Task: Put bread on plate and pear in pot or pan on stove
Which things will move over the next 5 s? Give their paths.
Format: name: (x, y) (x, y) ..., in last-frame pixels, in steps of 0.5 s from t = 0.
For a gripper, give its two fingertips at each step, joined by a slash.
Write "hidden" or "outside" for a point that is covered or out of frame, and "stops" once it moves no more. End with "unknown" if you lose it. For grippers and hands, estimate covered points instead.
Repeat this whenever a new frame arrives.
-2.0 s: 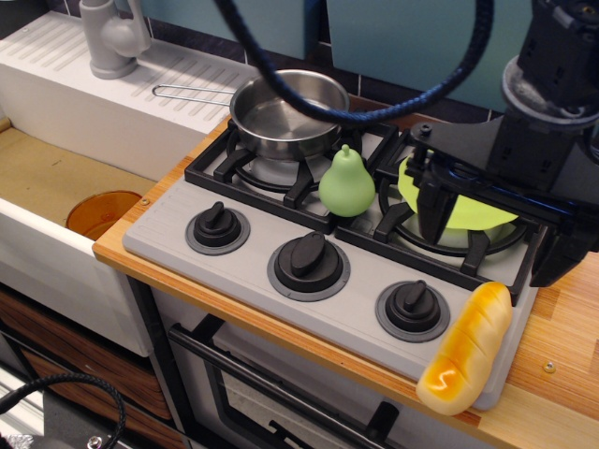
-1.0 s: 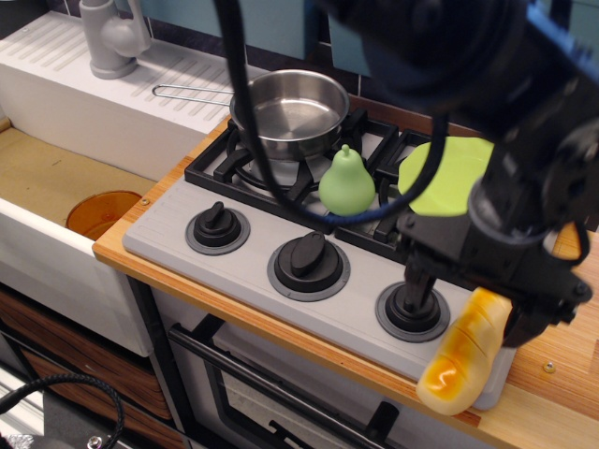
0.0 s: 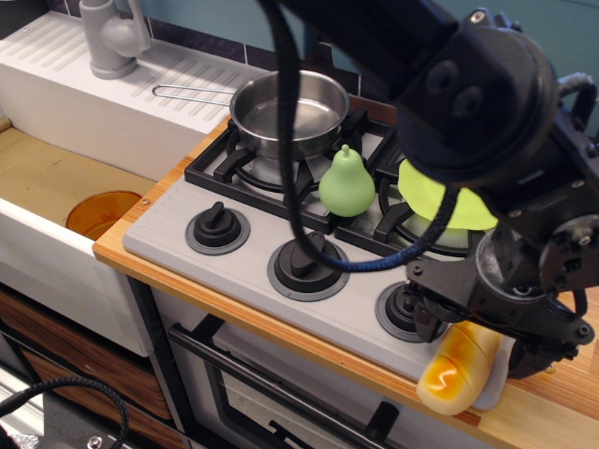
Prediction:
toy bread loaf: (465, 348) (475, 323) (485, 299) (490, 246) (490, 190) (454, 176) (442, 180) stops
black robot gripper: (427, 340)/(517, 376) (439, 316)/(522, 346) (452, 291)/(528, 316) (458, 239)/(528, 262) (461, 184)/(523, 204) (426, 150)/(494, 170) (416, 163)/(496, 187) (411, 148)/(494, 175) (417, 144)/(504, 176) (364, 138)/(448, 171) (338, 139)/(414, 178)

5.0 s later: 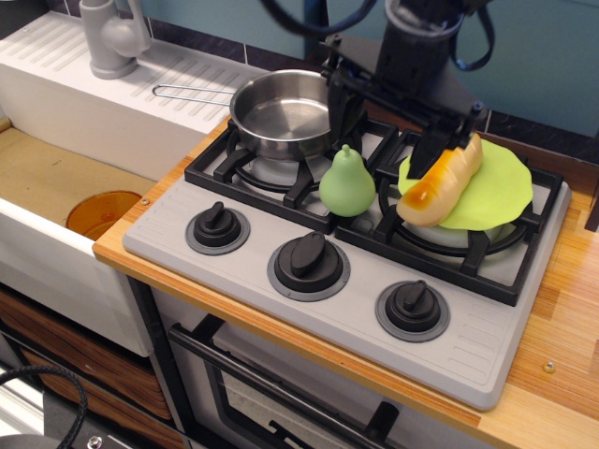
green toy pear: (347, 185) (347, 185) (347, 185) (358, 190) (362, 197) (359, 199) (357, 194) (328, 120) (279, 61) (276, 96) (295, 118)
black robot gripper: (338, 139)/(414, 178) (332, 152)/(407, 187) (327, 164)/(400, 196) (331, 176)/(402, 206) (327, 190)/(395, 220) (325, 194)/(392, 222) (320, 189)/(389, 215) (296, 113)/(361, 143) (254, 64)/(305, 83) (251, 73)/(307, 98) (275, 80)/(337, 109)

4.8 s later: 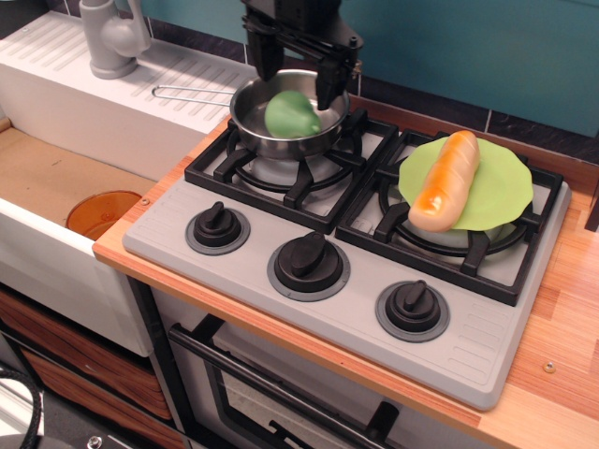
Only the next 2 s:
green toy pear: (291, 117) (301, 119) (304, 119) (297, 116) (293, 115)
black robot gripper: (266, 80)/(324, 109) (290, 80)/(358, 111) (311, 87)/(384, 118) (326, 103)/(400, 132) (336, 113)/(410, 140)

